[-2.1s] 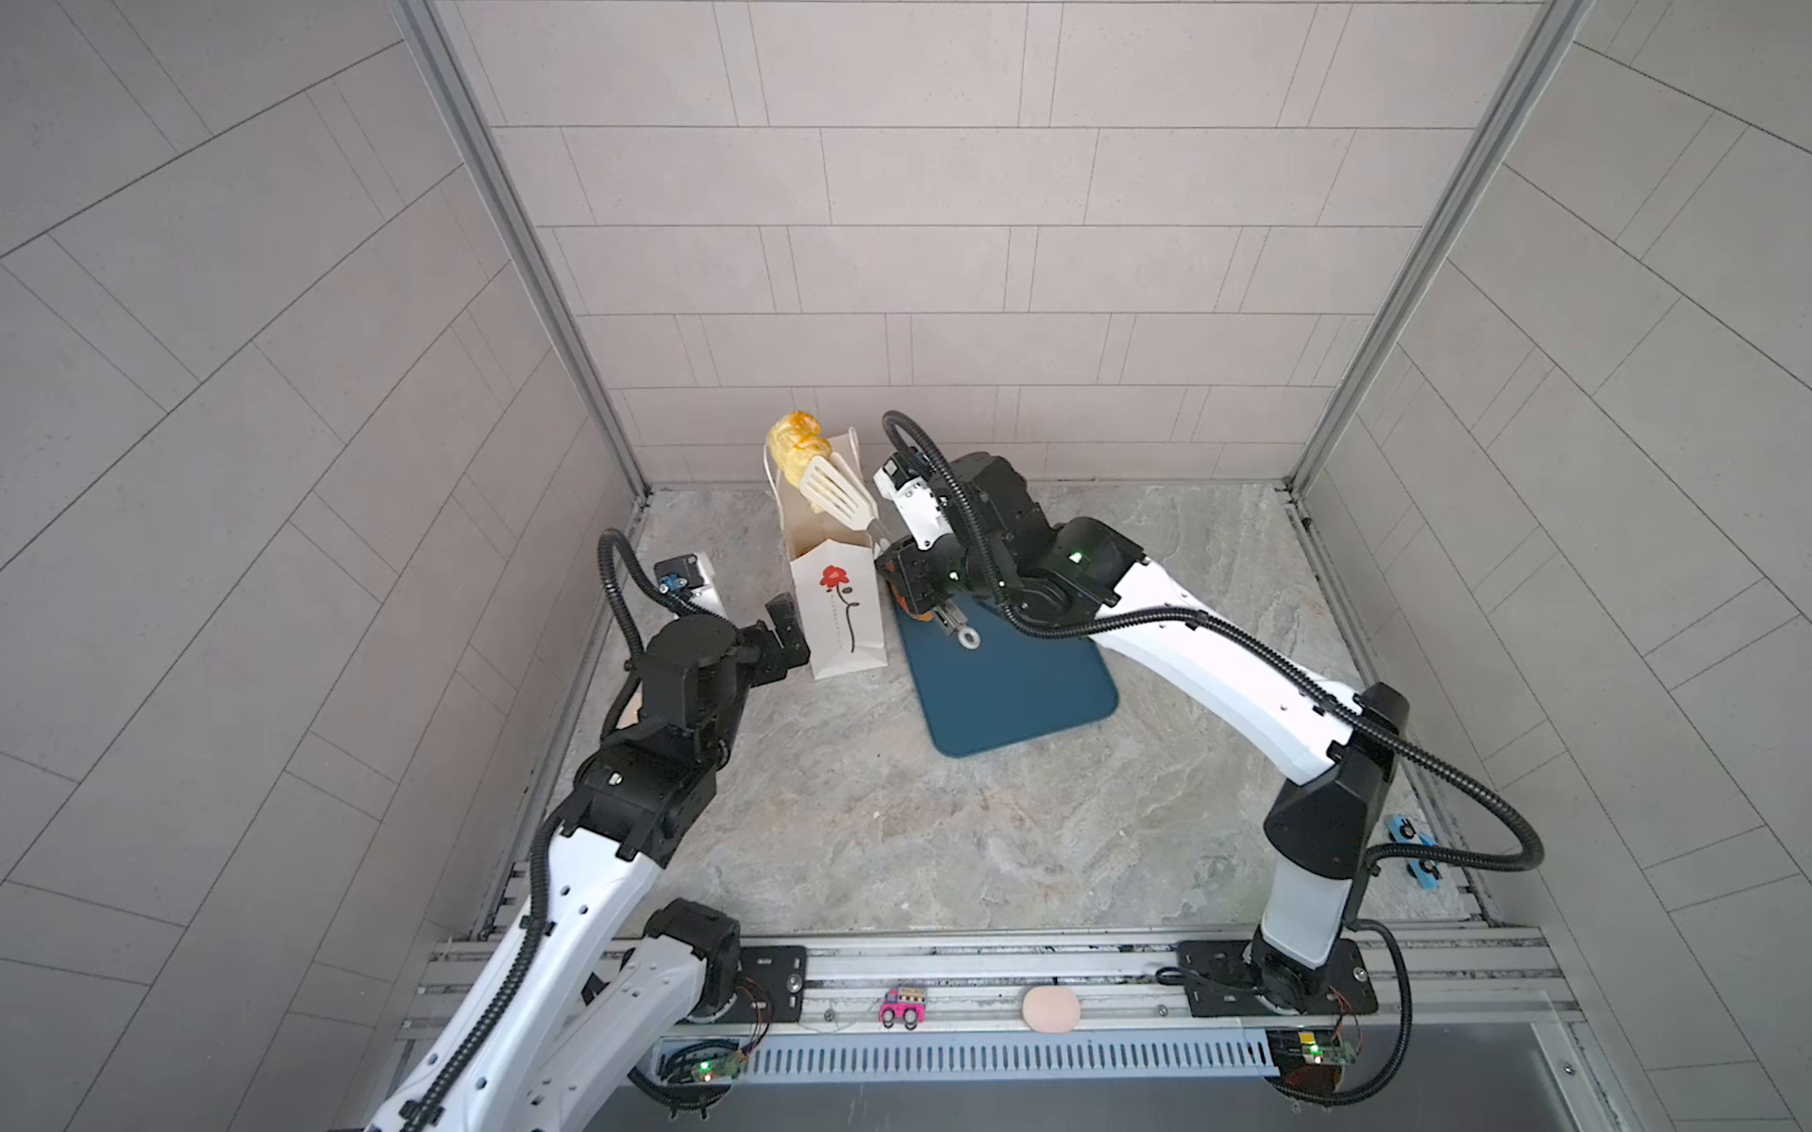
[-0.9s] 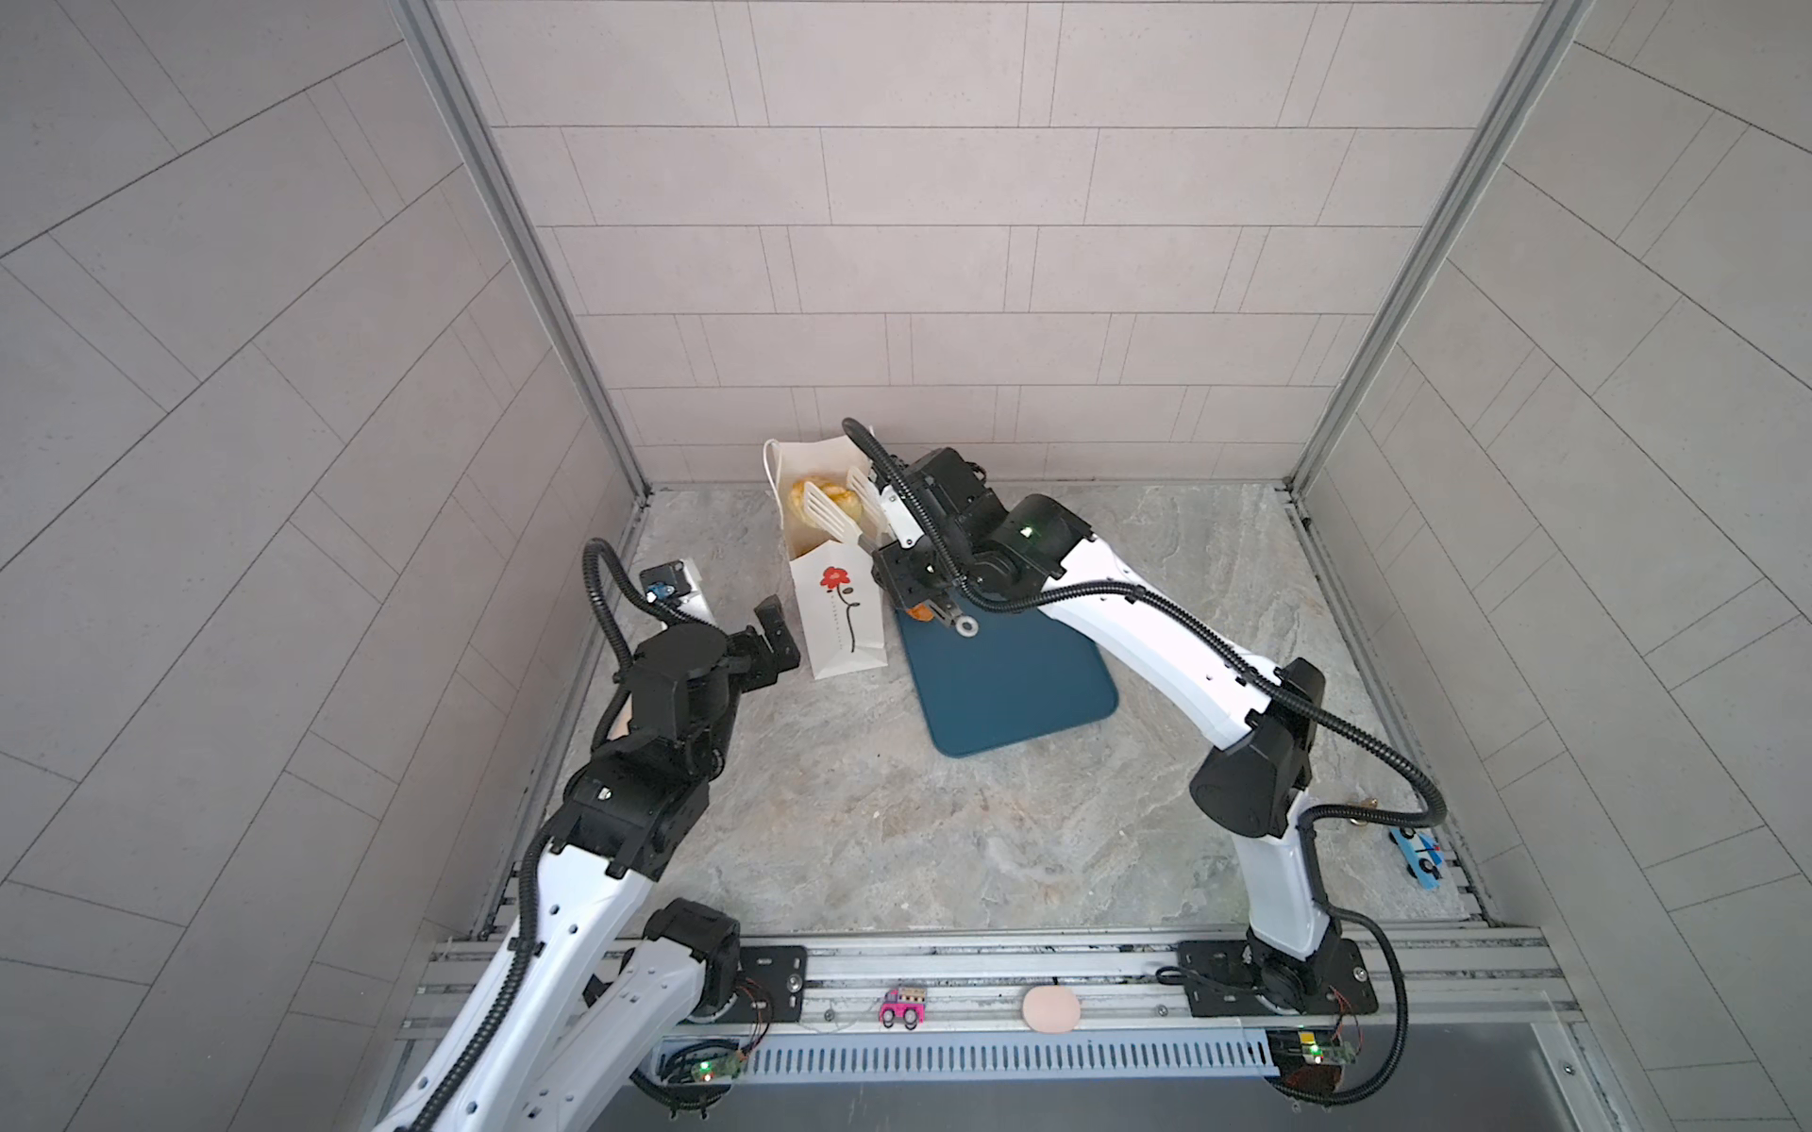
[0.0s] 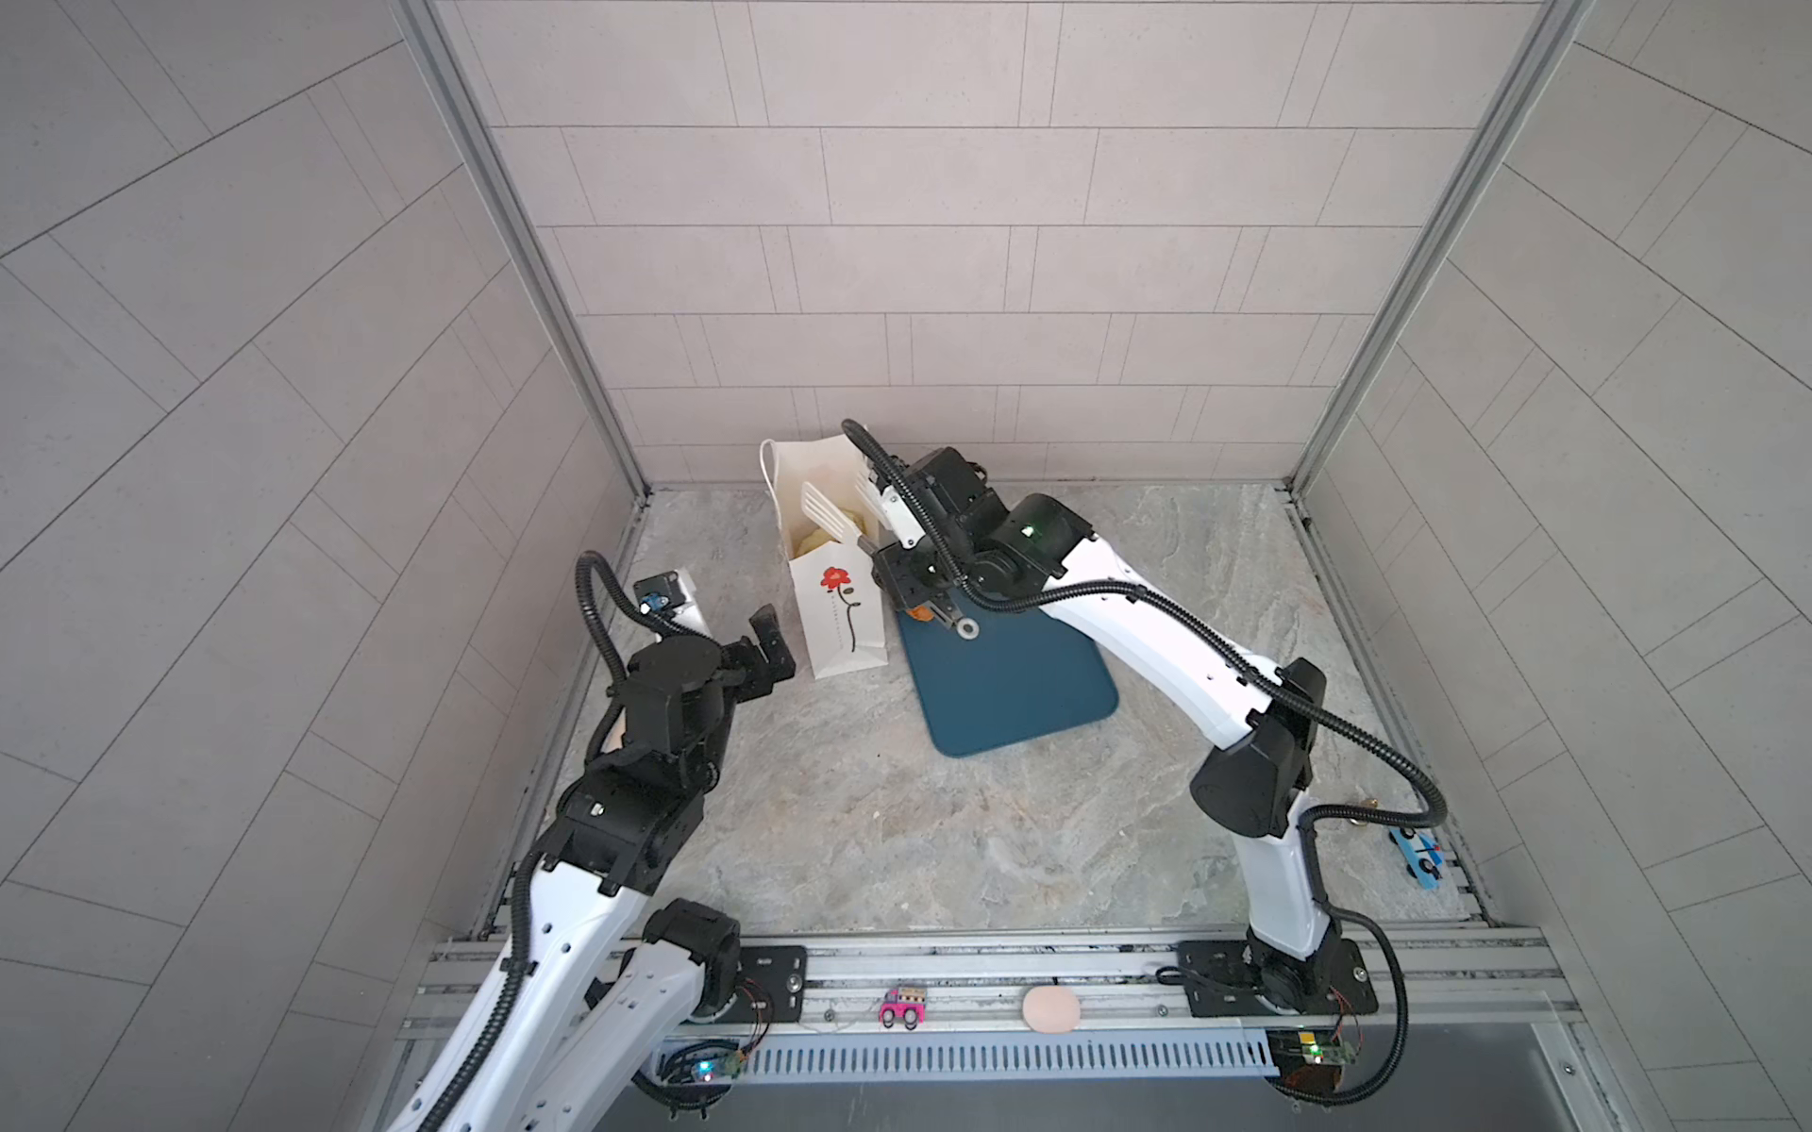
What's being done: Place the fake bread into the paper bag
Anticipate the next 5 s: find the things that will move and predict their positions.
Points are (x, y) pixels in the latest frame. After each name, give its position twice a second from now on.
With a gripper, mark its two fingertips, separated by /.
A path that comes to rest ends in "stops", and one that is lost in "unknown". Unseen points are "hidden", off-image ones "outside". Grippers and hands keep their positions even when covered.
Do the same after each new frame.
white-tipped tongs: (892, 558) (895, 549) (939, 545) (975, 574) (976, 622) (960, 634) (943, 629) (945, 640) (942, 631) stops
right gripper: (875, 563)/(906, 543) (878, 558)/(909, 535) (916, 551)/(951, 529) (951, 579)/(987, 558) (956, 627)/(993, 607) (940, 640)/(977, 620) (923, 635)/(960, 615) (925, 645)/(961, 625) (923, 635)/(958, 617) stops

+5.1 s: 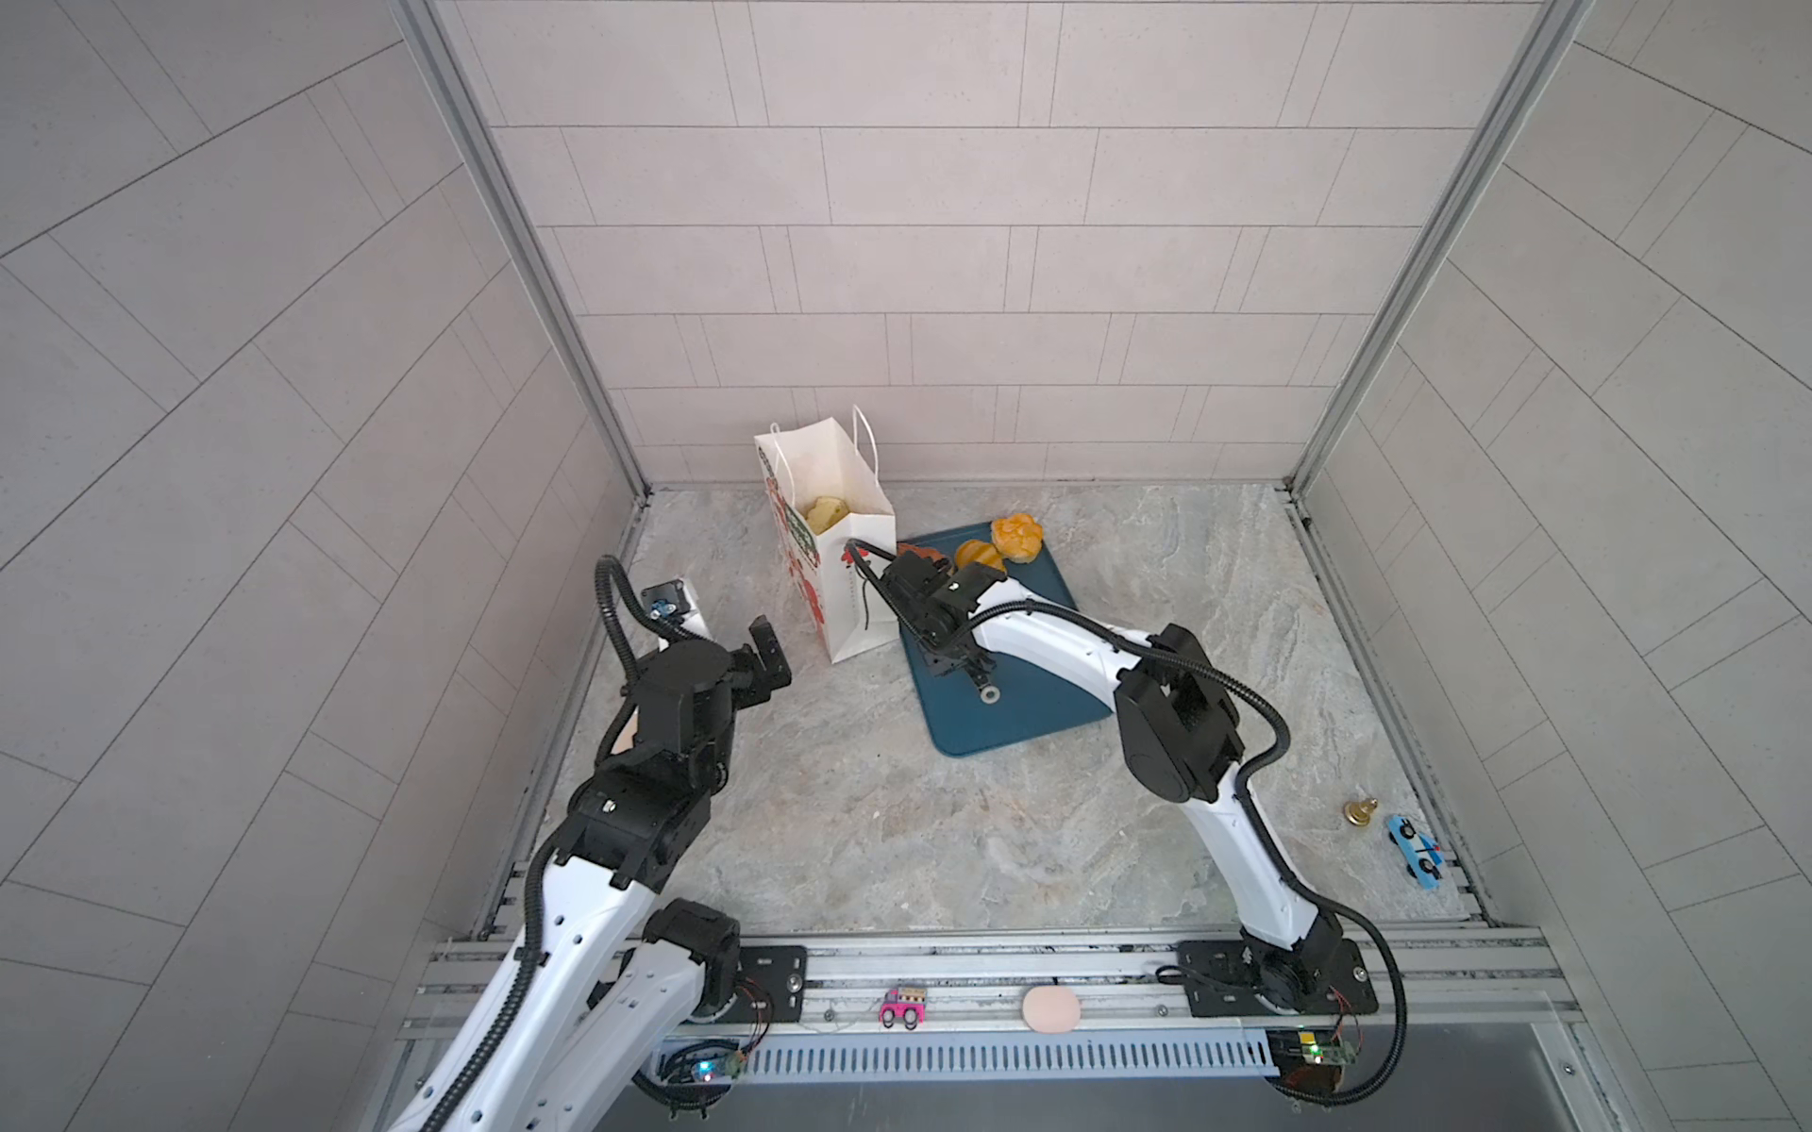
orange triangular bread: (920, 569) (921, 576) (923, 586) (932, 594) (940, 559) (943, 500) (903, 438) (828, 414) (791, 439) (799, 455) (808, 457)
white-tipped tongs: (943, 625) (959, 647) (977, 659) (994, 665) (1010, 650) (1021, 614) (995, 572) (930, 553) (886, 565) stops
right gripper: (926, 628)/(954, 611) (942, 650)/(969, 634) (960, 662)/(985, 648) (980, 668)/(1002, 654) (997, 654)/(1020, 640) (1010, 619)/(1032, 604) (985, 576)/(1008, 561) (922, 559)/(945, 544) (877, 571)/(900, 557) stops

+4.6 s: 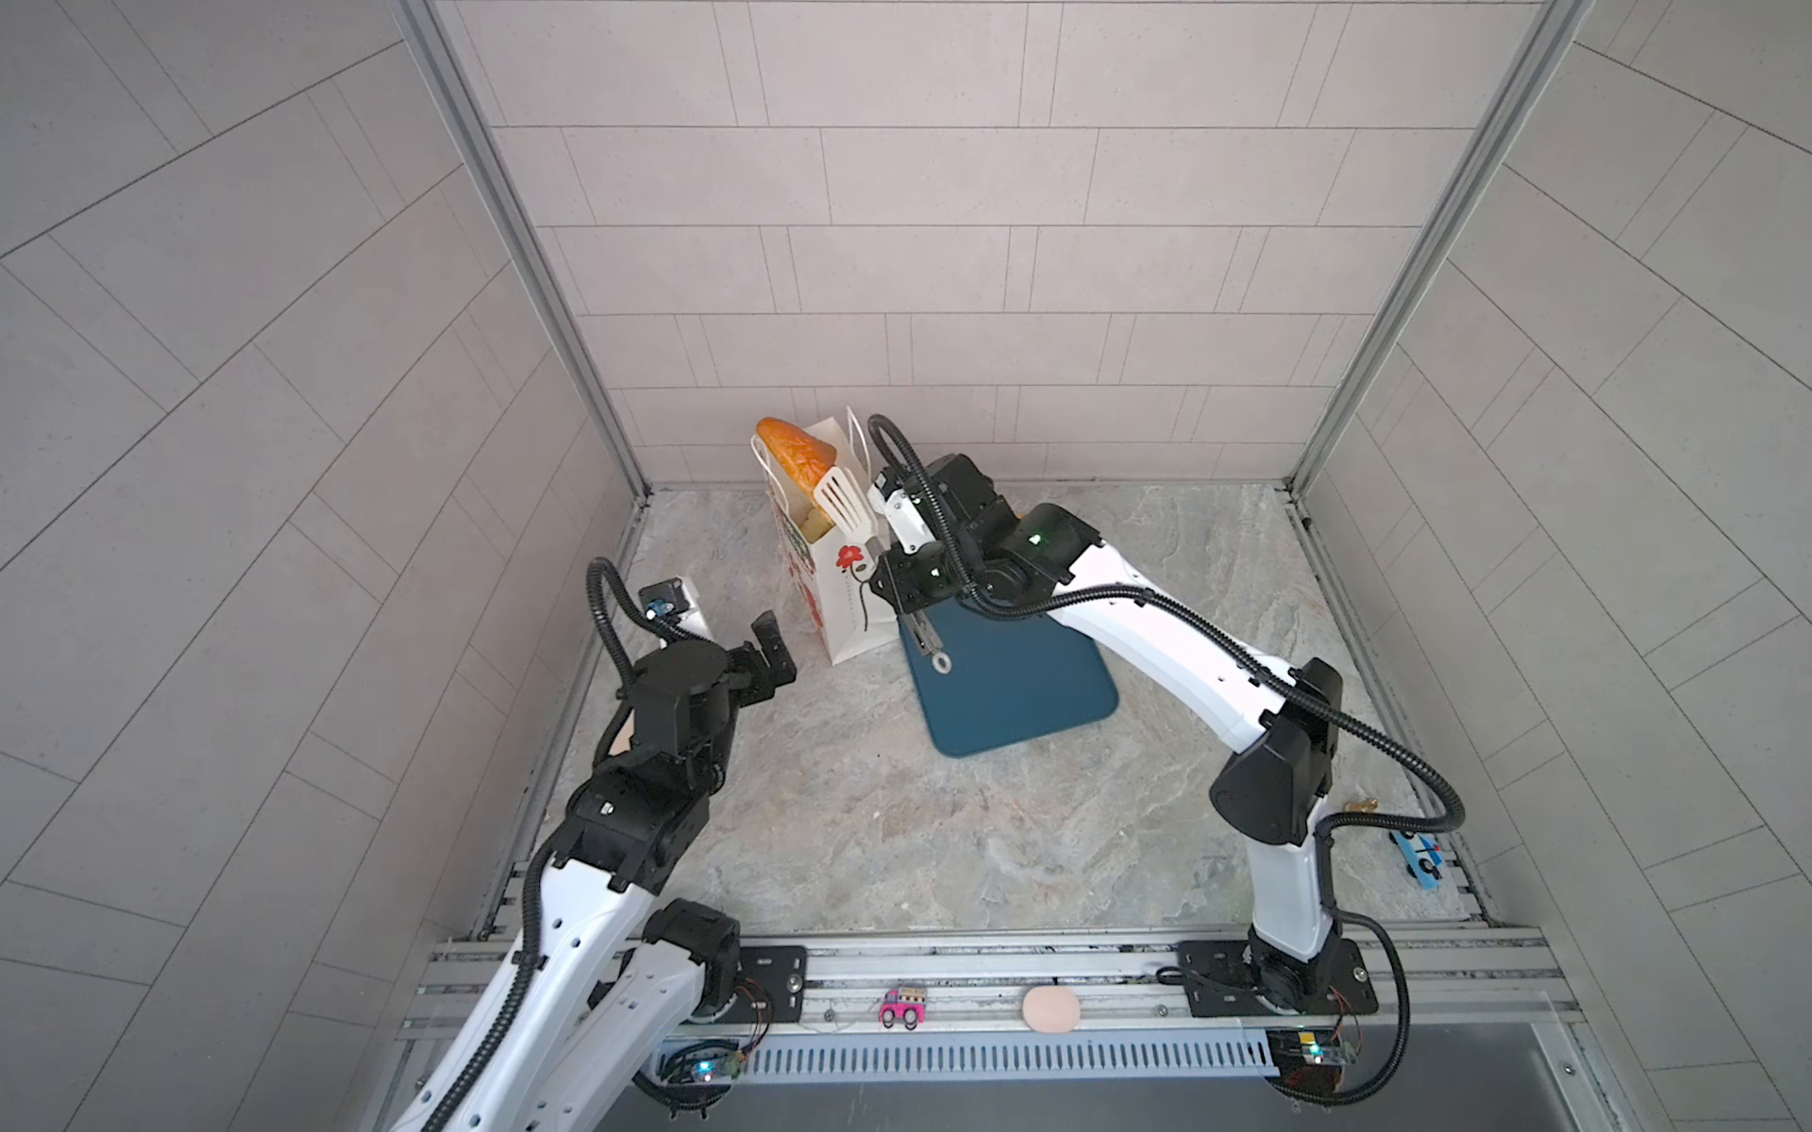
orange triangular bread: (801, 458) (810, 456) (807, 465) (803, 480) (810, 504) (816, 521) stops
white-tipped tongs: (883, 569) (888, 564) (889, 563) (891, 561) (901, 553) (921, 546) (995, 562) (1045, 590) (1048, 606) (1034, 594) (1025, 594)
right gripper: (875, 577)/(897, 563) (879, 573)/(902, 559) (876, 573)/(904, 556) (874, 573)/(908, 553) (883, 564)/(918, 542) (900, 558)/(937, 534) (974, 572)/(1011, 548) (1026, 599)/(1061, 575) (1029, 615)/(1063, 590) (1017, 605)/(1051, 580) (1005, 603)/(1039, 580)

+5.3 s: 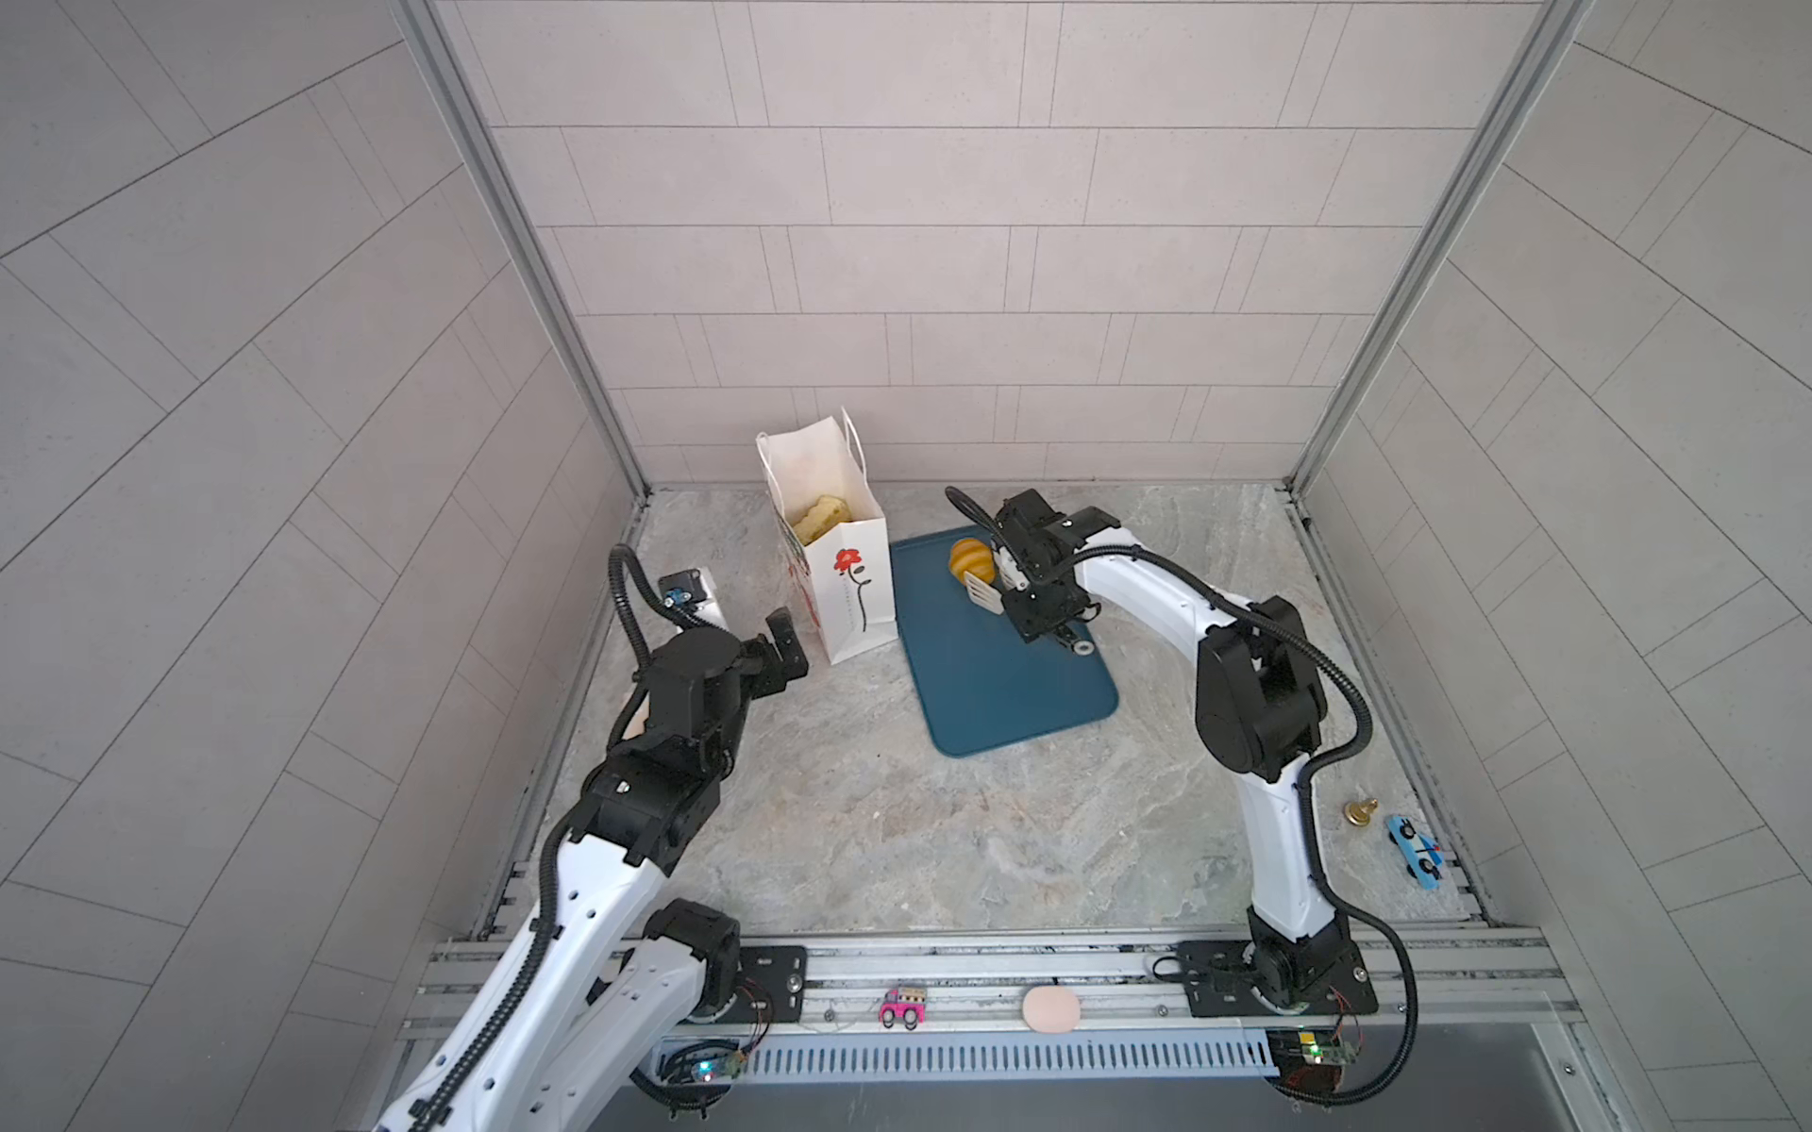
striped yellow bun: (974, 563) (971, 560) (968, 555) (956, 563) (951, 562) (957, 546) (955, 490) (916, 444) (825, 425) (797, 444) (805, 460)
white-tipped tongs: (1025, 594) (1008, 591) (999, 583) (995, 606) (998, 616) (1008, 608) (1013, 575) (986, 544) (912, 529) (879, 538) (881, 542)
right gripper: (1005, 603)/(1039, 580) (988, 594)/(1022, 574) (977, 586)/(1008, 569) (975, 605)/(999, 590) (978, 613)/(1001, 599) (988, 606)/(1011, 591) (998, 575)/(1020, 561) (977, 546)/(997, 532) (906, 536)/(925, 522) (873, 544)/(893, 530) (874, 547)/(894, 533)

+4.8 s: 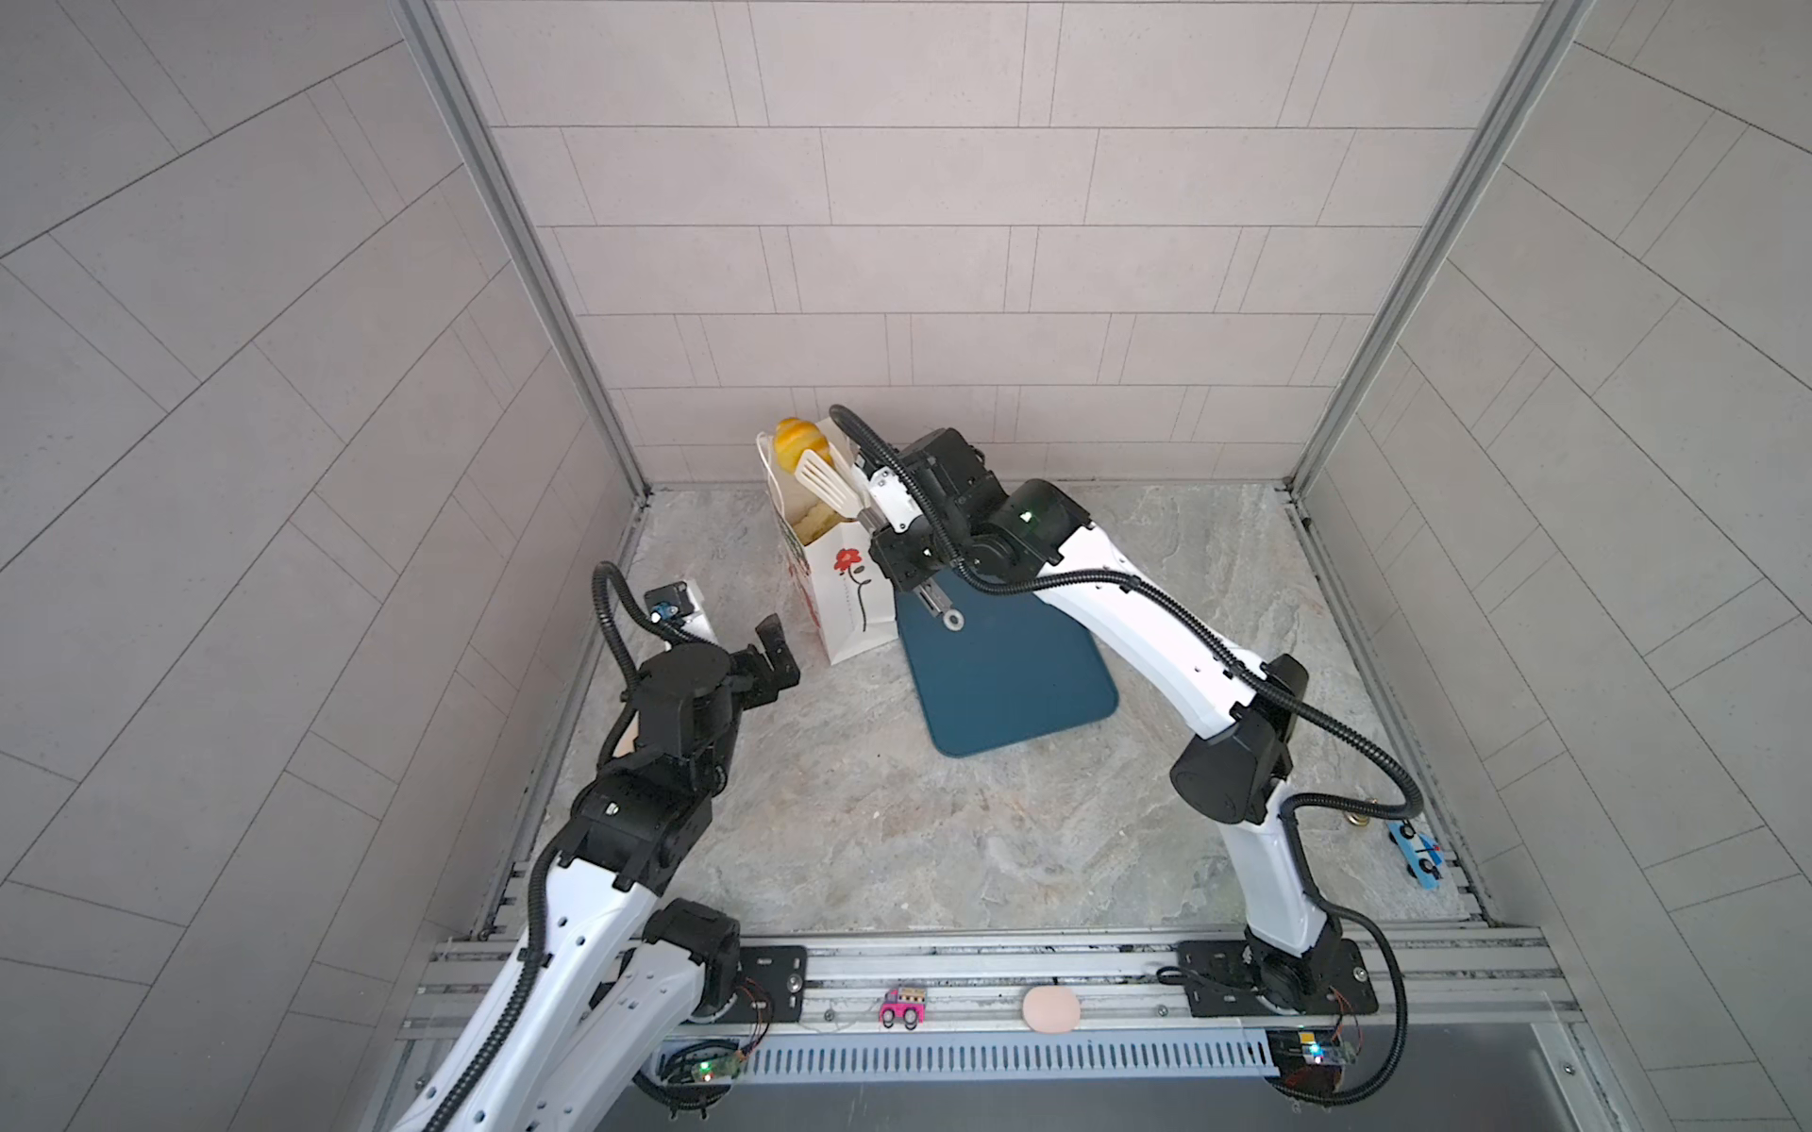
striped yellow bun: (801, 447) (810, 478) (810, 481) (810, 518) stops
white-tipped tongs: (878, 541) (886, 543) (886, 546) (889, 544) (892, 538) (973, 541) (1056, 552) (1058, 569) (1047, 565) stops
right gripper: (872, 546)/(892, 532) (878, 549)/(897, 535) (875, 552)/(895, 538) (875, 552)/(903, 530) (878, 547)/(909, 524) (957, 549)/(990, 527) (1042, 560)/(1073, 536) (1042, 577)/(1074, 554) (1030, 573)/(1063, 551) (1022, 568)/(1054, 547) (1019, 567)/(1049, 549)

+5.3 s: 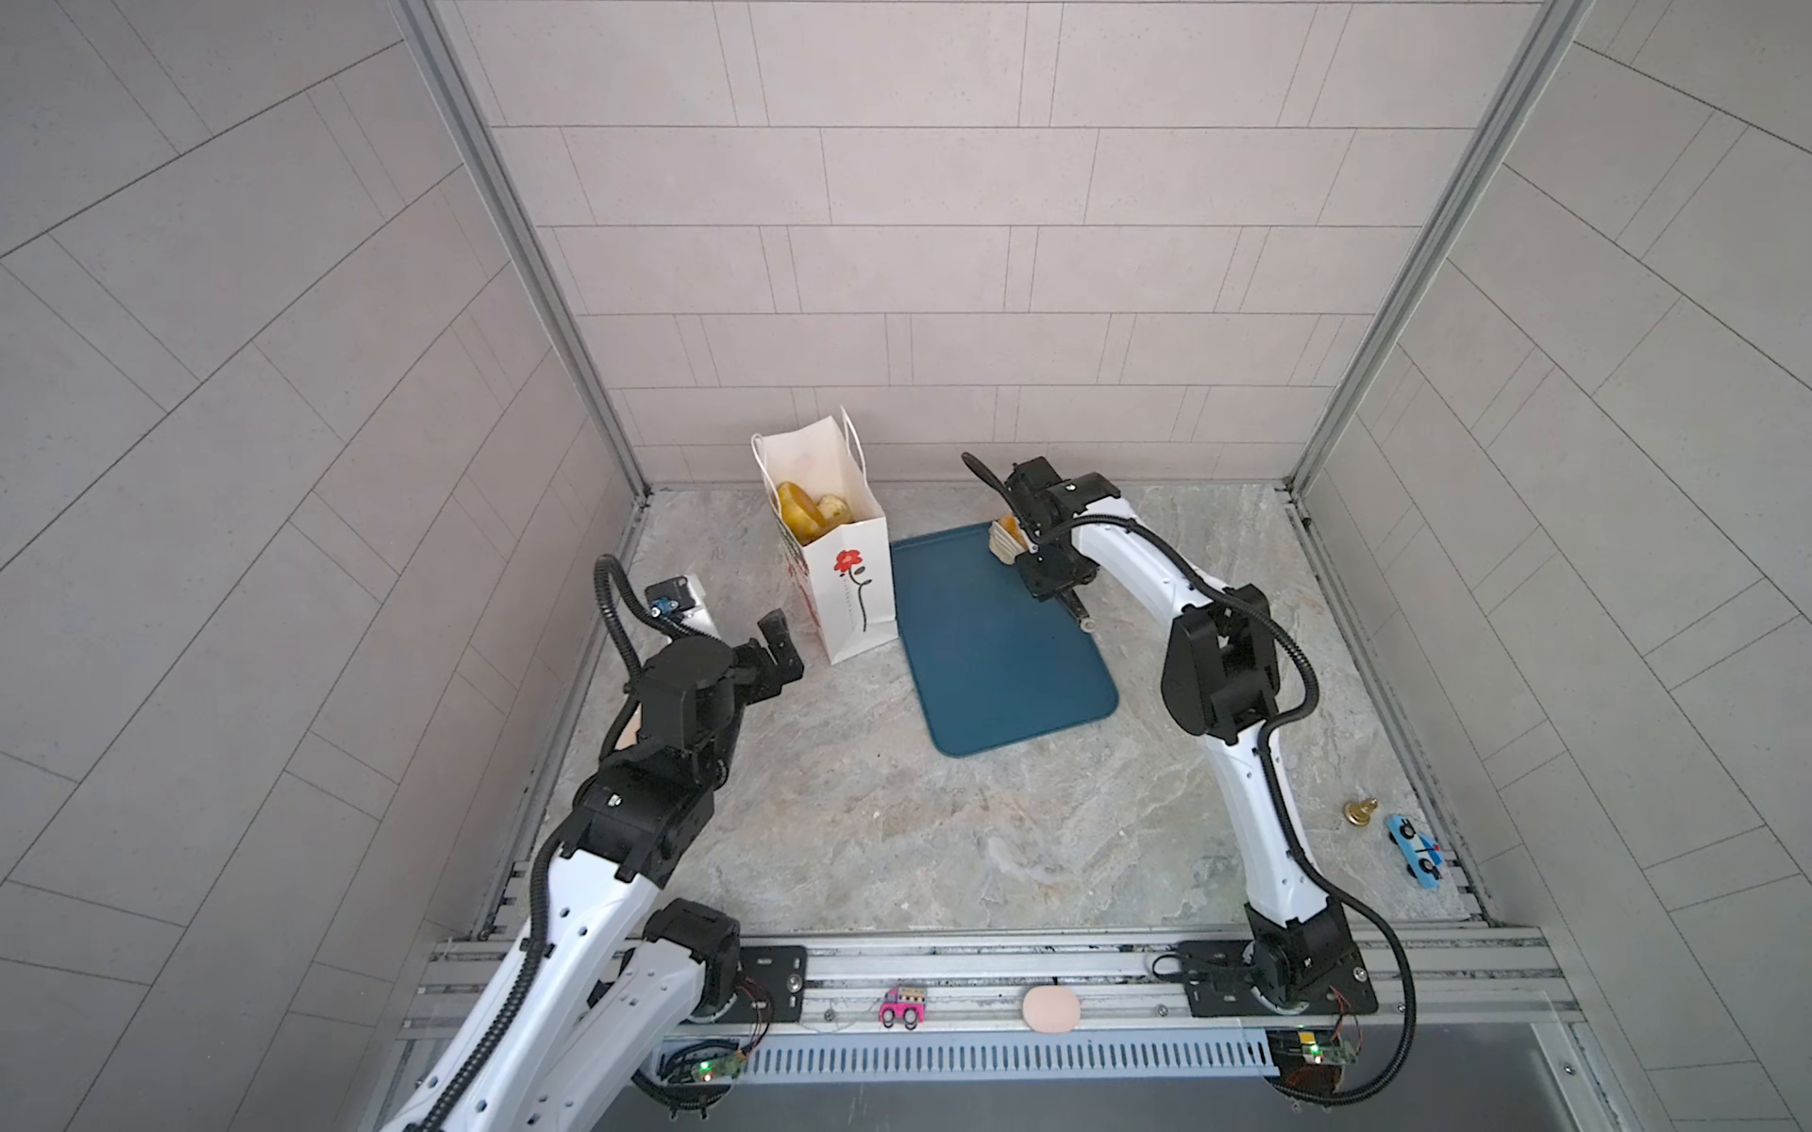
golden knotted bun: (1011, 535) (1008, 543) (1008, 518) (985, 467) (900, 449) (820, 445) (798, 471) (814, 483) (824, 498) (821, 519) (824, 524)
white-tipped tongs: (1042, 572) (1045, 589) (1050, 569) (1042, 535) (984, 529) (918, 528) (888, 540) (897, 538) (895, 543) (896, 538) (906, 518)
right gripper: (1019, 569)/(1048, 552) (1025, 583)/(1048, 569) (1036, 566)/(1059, 552) (1033, 541)/(1056, 526) (974, 535)/(994, 521) (912, 539)/(932, 522) (879, 548)/(899, 532) (886, 544)/(906, 530) (883, 549)/(904, 534) (881, 547)/(910, 524) (889, 532)/(920, 507)

